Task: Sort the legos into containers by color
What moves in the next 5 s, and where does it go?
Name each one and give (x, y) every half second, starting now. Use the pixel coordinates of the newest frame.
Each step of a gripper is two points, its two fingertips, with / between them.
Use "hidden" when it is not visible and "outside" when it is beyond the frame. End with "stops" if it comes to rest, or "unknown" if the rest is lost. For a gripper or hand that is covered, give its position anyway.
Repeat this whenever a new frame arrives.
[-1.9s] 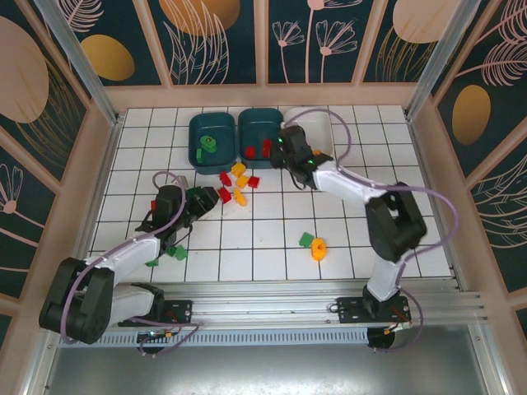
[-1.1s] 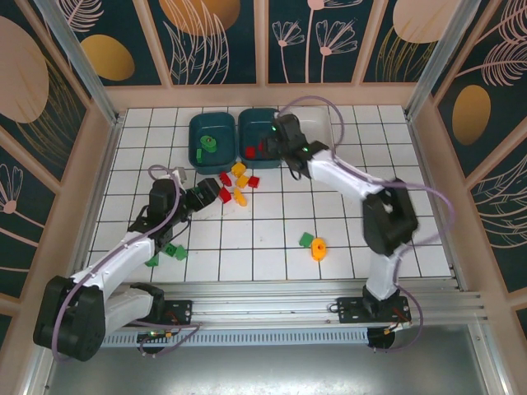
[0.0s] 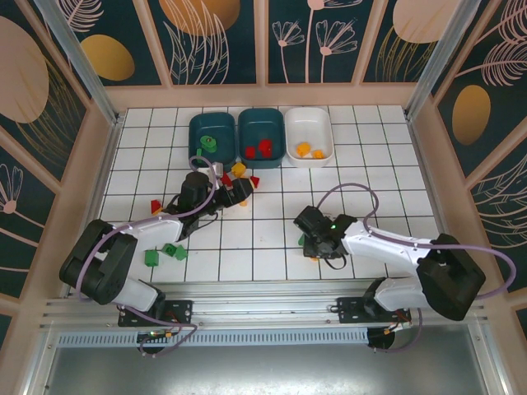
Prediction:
orange oval lego: (315, 249) hidden hidden hidden (317, 132) stops
small yellow-orange lego brick: hidden (242, 181) (242, 181) (242, 181) (242, 181) hidden hidden hidden (251, 171) stops
robot's left gripper: (236, 192)/(252, 185) (224, 184)/(243, 176) (187, 187)/(208, 173) (215, 205)/(233, 194) (231, 197)/(242, 188) (239, 195)/(250, 186) (238, 192)/(249, 185) (237, 194)/(249, 187) (230, 176)/(248, 174) (231, 180)/(244, 183) (234, 185)/(238, 186)
robot's right gripper: (311, 249)/(323, 250) (313, 215)/(323, 215) (312, 145)/(321, 146) (304, 138)/(321, 139) (302, 171)/(320, 172) (311, 178)/(328, 180) stops

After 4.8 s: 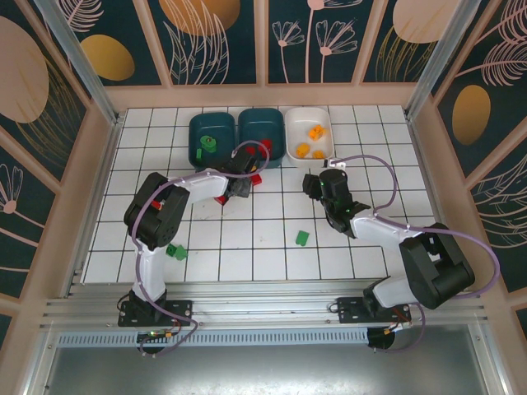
green lego brick: (302, 238) (302, 238) (302, 238) (302, 238) hidden hidden hidden hidden hidden (214, 155) (214, 155)
robot's left gripper: (230, 184)/(242, 187) (252, 155)/(257, 155) (294, 132)/(299, 132) (293, 134)/(310, 135) (229, 155)/(256, 151) (182, 205)/(208, 193) (182, 203)/(207, 191) (174, 204)/(199, 190) (171, 217)/(192, 199) (173, 221)/(194, 203) (161, 235)/(173, 210)
robot's right gripper: (311, 176)/(327, 179) (316, 177)/(333, 181) (340, 179)/(355, 188) (337, 178)/(353, 188) (323, 183)/(340, 190) (297, 239)/(317, 243) (296, 238)/(312, 241) (287, 213)/(291, 213) (235, 145)/(239, 144) (216, 139)/(227, 137) (236, 155)/(249, 153)

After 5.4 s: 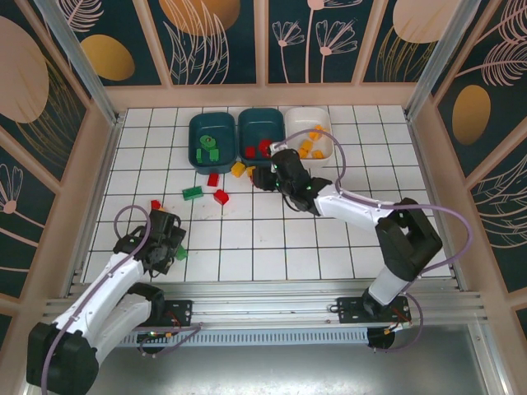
robot's left gripper: (166, 260)/(177, 236) (165, 259)/(173, 241) (166, 252)/(170, 245) (178, 195)/(182, 189) (207, 141)/(213, 136) (200, 145)/(219, 130) (172, 221)/(188, 200) (170, 264)/(185, 247) (171, 263)/(183, 253) (183, 247)/(190, 242) (205, 157)/(212, 152)
robot's right gripper: (257, 171)/(271, 169) (269, 185)/(283, 183) (272, 185)/(285, 183) (278, 183)/(292, 182) (290, 193)/(304, 192) (292, 192)/(308, 192) (290, 193)/(307, 191) (290, 195)/(307, 194) stops

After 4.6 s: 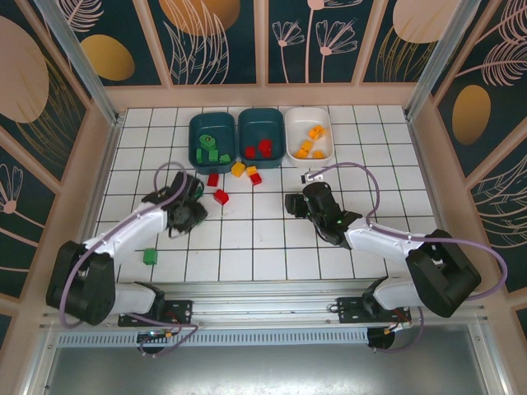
chunky red lego brick: (221, 197) (221, 197) (221, 197) (226, 189) (236, 168) (247, 147) (253, 138) (255, 146) (256, 153) stops
robot's left gripper: (193, 223)/(200, 217) (203, 151)/(209, 146) (198, 136)/(217, 122) (171, 205)/(191, 186) (165, 195)/(184, 176) (154, 201)/(174, 181) (146, 246)/(163, 221) (149, 260)/(161, 233) (149, 264)/(157, 239) (151, 262)/(155, 241) (153, 250)/(155, 239)
robot's right gripper: (291, 196)/(307, 194) (294, 199)/(311, 198) (293, 197)/(309, 196) (226, 198)/(245, 187) (214, 202)/(226, 194) (225, 178)/(231, 175) (255, 138)/(268, 137) (259, 144)/(276, 142) (272, 142)/(289, 141) (278, 149)/(295, 148) (279, 152)/(296, 151)

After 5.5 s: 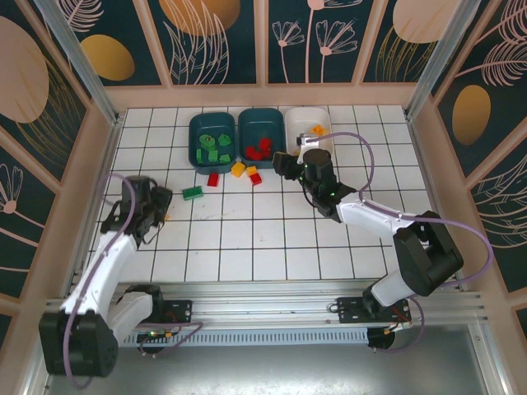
long green lego brick: (193, 193) (193, 193) (193, 193) (193, 193) (194, 193) hidden hidden hidden (224, 138) stops
robot's left gripper: (163, 206)/(166, 196) (194, 131)/(200, 123) (194, 144)/(211, 125) (181, 179)/(203, 166) (182, 188)/(204, 181) (182, 201)/(202, 194) (184, 187)/(200, 181) (209, 139)/(223, 133) (196, 138)/(221, 127) (166, 195)/(188, 178) (146, 202)/(167, 182)
robot's right gripper: (279, 154)/(296, 153) (282, 165)/(299, 164) (289, 167)/(308, 167) (290, 187)/(309, 185) (291, 189)/(309, 187) (291, 189)/(309, 187) (291, 189)/(309, 187) (290, 189)/(308, 187) (259, 190)/(278, 184) (249, 183)/(265, 178) (251, 186)/(257, 184)

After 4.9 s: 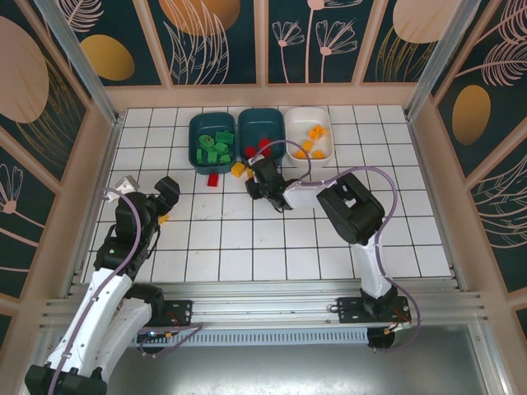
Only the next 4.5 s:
square red lego brick: hidden (257, 151) (268, 145) hidden hidden hidden hidden (273, 155) stops
small red lego brick: hidden hidden hidden hidden hidden hidden (157, 194) hidden hidden (259, 146)
robot's left gripper: (148, 200)/(168, 181) (145, 210)/(166, 189) (143, 215)/(158, 197) (145, 212)/(159, 198) (146, 208)/(158, 197) (148, 205)/(154, 200) (182, 156)/(187, 153) (286, 134)/(291, 134) (265, 126)/(272, 124) (240, 136)/(263, 131)
robot's right gripper: (251, 183)/(258, 181) (253, 146)/(260, 144) (255, 140)/(268, 138) (260, 139)/(274, 137) (263, 145)/(278, 143) (265, 140)/(280, 138) (278, 148)/(293, 147) (336, 157)/(351, 162) (333, 159)/(348, 165) (312, 165)/(328, 168)

